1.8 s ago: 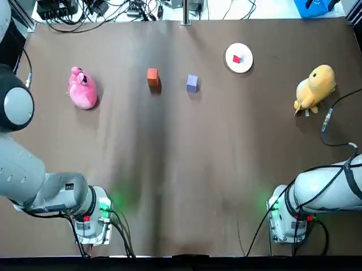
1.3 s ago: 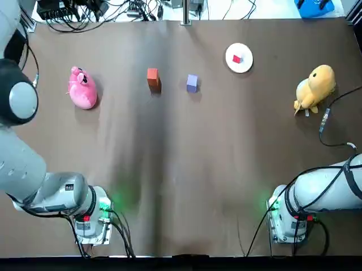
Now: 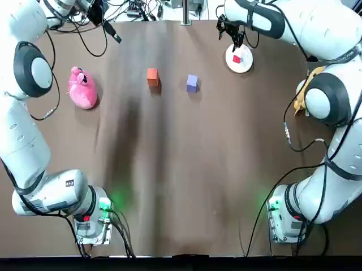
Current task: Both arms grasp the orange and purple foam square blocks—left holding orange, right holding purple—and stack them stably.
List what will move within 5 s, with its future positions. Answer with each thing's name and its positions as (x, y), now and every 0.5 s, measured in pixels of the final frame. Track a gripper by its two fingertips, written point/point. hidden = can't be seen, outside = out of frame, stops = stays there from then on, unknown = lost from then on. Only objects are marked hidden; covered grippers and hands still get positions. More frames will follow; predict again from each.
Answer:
orange foam block: (153, 77) (153, 77) (153, 77) (153, 77) (153, 77) (153, 77) (153, 77) (153, 77) (153, 77) (157, 74) (171, 75)
purple foam block: (192, 84) (192, 84) (192, 84) (192, 84) (192, 84) (192, 84) (192, 84) (192, 84) (192, 83) (194, 82) (197, 74)
left gripper: (116, 35)/(120, 42) (139, 39)/(139, 46) (141, 38)/(140, 49) (145, 46)/(143, 61) (149, 54)/(146, 71) (150, 55)/(149, 72) (152, 60)/(151, 78) (153, 65)/(152, 82) (156, 68)/(155, 84) (160, 67)/(159, 80) (174, 69)/(173, 81)
right gripper: (220, 40)/(234, 51) (212, 44)/(221, 59) (201, 56)/(202, 72) (197, 64)/(197, 80) (194, 71)/(193, 88) (193, 72)/(192, 89) (193, 74)/(192, 91) (193, 75)/(193, 91) (193, 77)/(193, 89) (196, 76)/(195, 88) (200, 68)/(199, 80)

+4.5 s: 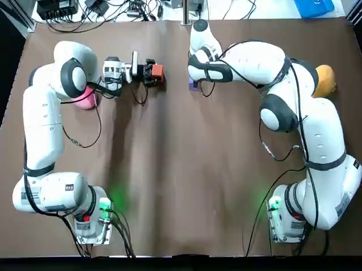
orange foam block: (157, 73) (172, 75) (175, 77) stops
purple foam block: (194, 82) (198, 73) (197, 67) (192, 62) (185, 62) (180, 66) (177, 69) stops
left gripper: (161, 67)/(159, 80) (174, 69)/(174, 81) (178, 71)/(177, 83) stops
right gripper: (196, 76)/(195, 88) (200, 68)/(199, 79) (199, 61)/(199, 72) (194, 57)/(193, 68) (187, 57)/(186, 68) (182, 61)/(181, 72) (180, 64)/(179, 76) stops

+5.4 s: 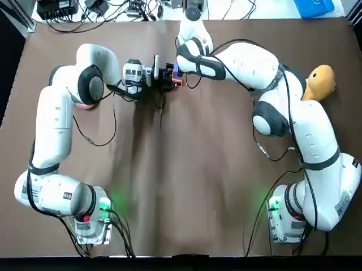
left gripper: (180, 73)/(179, 85) (180, 73)/(179, 85) (180, 73)/(179, 85) (180, 73)/(179, 85) (180, 73)/(179, 85) (180, 73)/(179, 85) (180, 72)/(179, 85) (179, 72)/(179, 85) (179, 70)/(178, 85) (177, 65)/(176, 86) (172, 63)/(171, 82)
right gripper: (180, 66)/(179, 77) (180, 66)/(179, 78) (180, 67)/(179, 78) (180, 67)/(179, 79) (180, 67)/(179, 79) (180, 65)/(179, 80) (181, 62)/(180, 77) (182, 59)/(181, 74) (186, 52)/(186, 68) (202, 29)/(208, 45) (229, 9)/(240, 21)

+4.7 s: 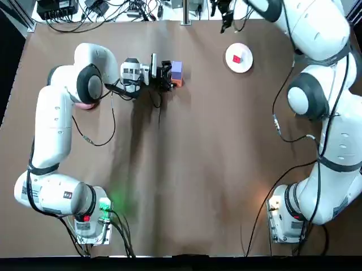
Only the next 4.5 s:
left gripper: (176, 64)/(175, 85) (169, 62)/(168, 80) (164, 54)/(163, 69) (159, 44)/(157, 57) (150, 34)/(151, 42) (132, 27)/(129, 30) (106, 24)/(91, 23) (90, 20)/(68, 19) (92, 21)/(70, 20) (93, 21)/(72, 20)
right gripper: (212, 16)/(222, 33) (243, 2)/(255, 11) outside outside outside (303, 3)/(326, 4) (308, 6)/(330, 7) (309, 7)/(332, 7) stops

